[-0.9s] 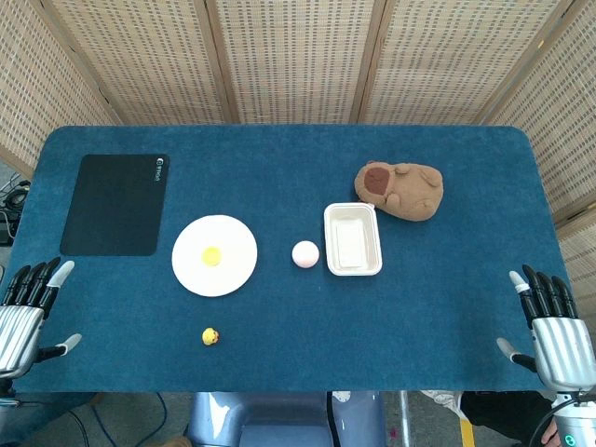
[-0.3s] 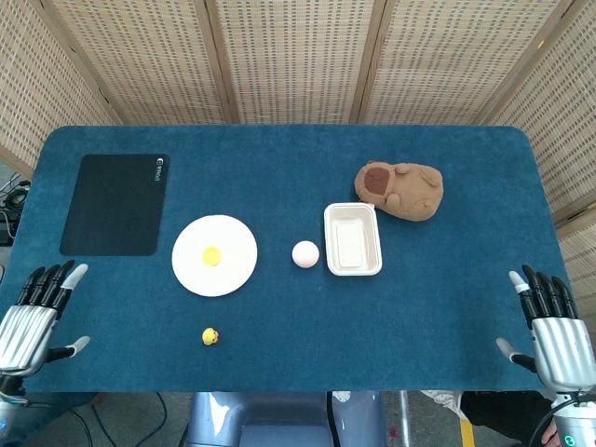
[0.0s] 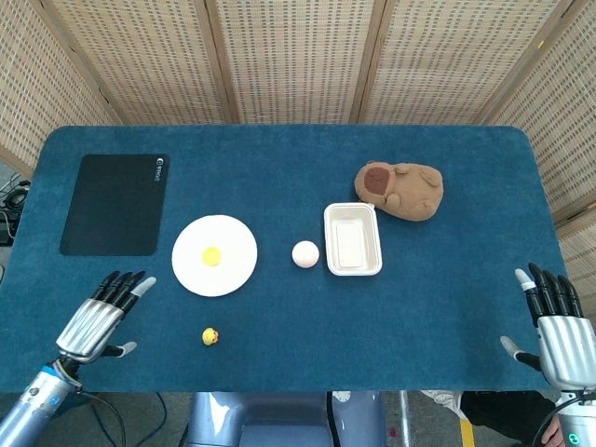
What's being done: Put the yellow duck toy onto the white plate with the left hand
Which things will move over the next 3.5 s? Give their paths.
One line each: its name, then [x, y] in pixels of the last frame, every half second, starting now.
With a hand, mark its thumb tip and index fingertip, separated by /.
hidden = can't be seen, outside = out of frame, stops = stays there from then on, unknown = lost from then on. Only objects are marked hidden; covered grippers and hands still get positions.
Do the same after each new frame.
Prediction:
yellow duck toy: [210, 336] [210, 336] [210, 336] [210, 336] [209, 315] [204, 268] [209, 254] [210, 255]
left hand: [135, 345]/[155, 278] [177, 349]/[201, 318] [197, 345]/[218, 323] [204, 345]/[221, 328] [205, 325]/[219, 310] [202, 279]/[211, 263] [207, 266]/[216, 245] [210, 270]/[226, 235]
right hand: [502, 337]/[517, 270] [500, 336]/[513, 270] [500, 336]/[512, 270] [503, 335]/[516, 268] [504, 334]/[518, 267] [505, 332]/[521, 266] [511, 329]/[529, 262] [511, 329]/[530, 262]

